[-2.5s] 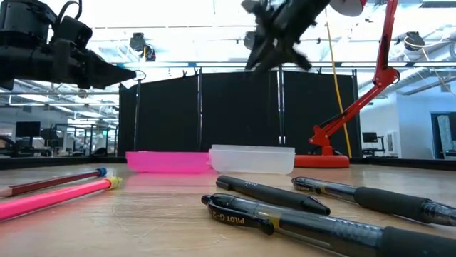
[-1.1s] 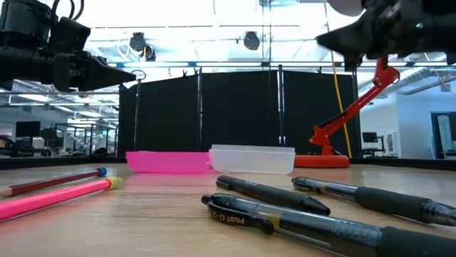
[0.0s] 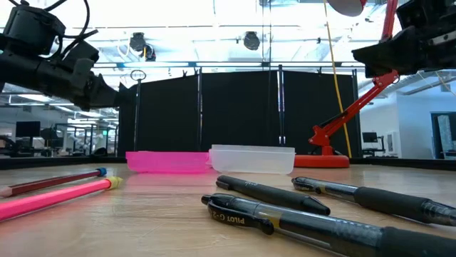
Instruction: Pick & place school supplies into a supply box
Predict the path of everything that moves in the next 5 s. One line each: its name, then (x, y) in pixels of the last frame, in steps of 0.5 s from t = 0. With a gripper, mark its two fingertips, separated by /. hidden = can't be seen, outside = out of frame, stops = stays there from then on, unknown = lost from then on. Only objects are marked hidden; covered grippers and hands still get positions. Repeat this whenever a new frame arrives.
dark red pencil with blue eraser: (52, 182) (52, 182) (52, 182) (52, 182) (52, 182) (52, 182) (52, 182) (53, 181) (57, 166) (137, 127) (229, 103)
robot's left gripper: (135, 101)/(135, 101) (136, 94)/(137, 94) (135, 100)/(135, 100) (100, 120)/(103, 120) (107, 137)/(118, 137) (87, 167)/(111, 174) (99, 174)/(119, 179) (111, 178)/(117, 179) (114, 176)/(116, 176) (207, 102)/(209, 101) (246, 100)/(248, 99)
robot's right gripper: (353, 47)/(353, 47) (361, 30)/(361, 30) (362, 44)/(362, 44) (362, 45)/(362, 45) (361, 38)/(361, 38) (362, 41)/(362, 41) (363, 51)/(363, 51) stops

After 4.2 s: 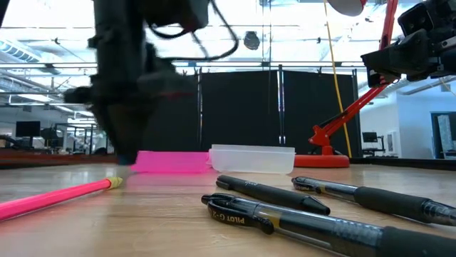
dark red pencil with blue eraser: (58, 160) (189, 105) (244, 112) (240, 141) hidden hidden hidden hidden hidden hidden hidden
robot's left gripper: (131, 162)/(133, 162) (230, 89)/(232, 88) (248, 106)/(250, 106) (246, 138)/(248, 138) (243, 142)/(246, 141) (238, 142)/(250, 139) (235, 142)/(248, 139) (220, 106)/(231, 101) (168, 52)/(169, 51) (126, 122)/(133, 121) (110, 147)/(139, 145)
robot's right gripper: (363, 54)/(363, 54) (363, 51)/(363, 51) (362, 47)/(362, 47) (361, 38)/(361, 38) (362, 42)/(362, 42) (362, 42)/(362, 42) (362, 42)/(362, 42) (362, 42)/(362, 42) (361, 40)/(361, 40) (361, 41)/(361, 41) (361, 46)/(361, 46)

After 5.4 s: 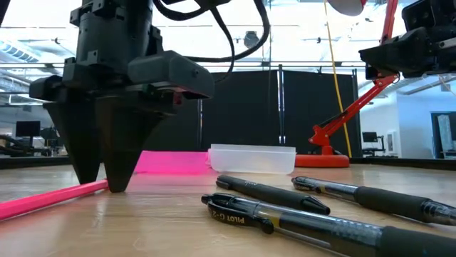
pink pencil with yellow eraser: (56, 197) (56, 198) (73, 182) (146, 101) (226, 96) (243, 133) (239, 143) (233, 146) (229, 145) (226, 138) hidden
robot's left gripper: (94, 185)/(122, 192) (118, 198)/(131, 200) (129, 190)/(132, 190) (198, 94)/(199, 93) (256, 80)/(257, 79) (251, 124)/(252, 124) (242, 137)/(243, 136) (233, 141)/(242, 138) (234, 139)/(244, 135) (232, 122)/(242, 118) (240, 123)/(249, 121)

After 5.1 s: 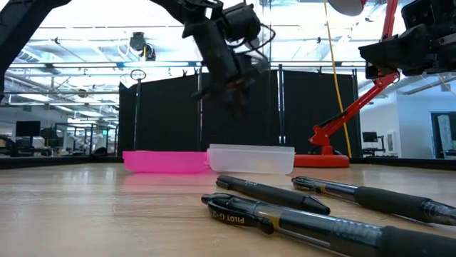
robot's left gripper: (243, 119)/(252, 116) (216, 46)/(217, 45) (162, 6)/(163, 6) (140, 20)/(140, 20) (124, 24)/(124, 24) (120, 57)/(120, 57) (124, 54)/(122, 54) (130, 75)/(129, 75) (129, 86)/(128, 86) (129, 81)/(128, 81) (130, 80)/(129, 80)
robot's right gripper: (360, 46)/(360, 46) (362, 58)/(362, 58) (382, 41)/(382, 41) (389, 34)/(389, 34) (386, 1)/(386, 1) (344, 33)/(344, 33) (324, 46)/(324, 46) (294, 37)/(294, 37) (353, 81)/(353, 81) (356, 107)/(376, 119) (378, 208)/(402, 209)

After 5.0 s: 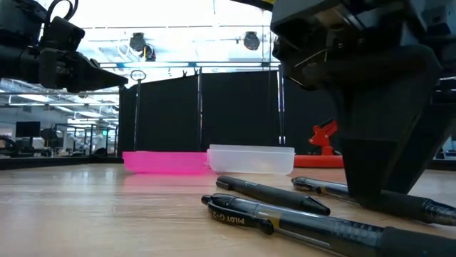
black gel pen with clear barrel: (380, 200) (388, 190) (383, 188) (338, 77) (237, 52) (225, 127) (228, 143) hidden hidden hidden hidden
robot's left gripper: (130, 80)/(129, 80) (129, 84)/(128, 84) (129, 87)/(127, 86) (128, 87)/(127, 86) (128, 91)/(127, 90) (128, 89)/(127, 88) (128, 88)/(127, 87) (129, 86)/(128, 84) (129, 86)/(128, 84) (129, 84)/(128, 82) (130, 88)/(129, 87)
robot's right gripper: (378, 208)/(402, 209) (439, 244)/(442, 232) (437, 245)/(437, 243) (332, 79)/(334, 81) (235, 50)/(237, 52) (223, 127)/(225, 129) (225, 145)/(228, 146) (229, 159)/(234, 161) (223, 126)/(229, 131) (280, 6)/(280, 7) (327, 52)/(327, 52)

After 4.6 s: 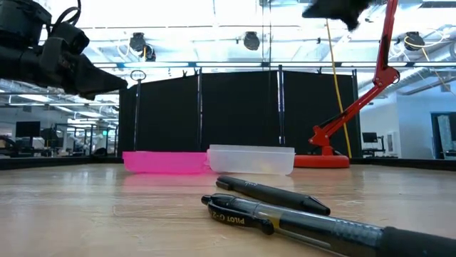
solid black pen: (273, 196) (273, 196) (273, 196) (273, 196) (273, 196) (273, 196) (273, 196) (273, 196) (273, 196) (279, 192) (289, 185)
robot's left gripper: (129, 84)/(128, 82) (130, 88)/(129, 87) (125, 94)/(123, 93) (126, 102)/(125, 101) (126, 102)/(125, 101) (125, 100)/(124, 99) (126, 95)/(125, 94) (129, 81)/(128, 80) (129, 82)/(128, 82) (128, 86)/(127, 85) (127, 90)/(126, 89)
robot's right gripper: (298, 11)/(298, 11) (330, 51)/(330, 51) (331, 47)/(331, 47) (331, 48)/(331, 48) (296, 14)/(296, 14) outside (248, 122)/(252, 124) (276, 157)/(300, 167) (248, 158)/(276, 172) (304, 211)/(316, 207) (347, 206)/(343, 198)

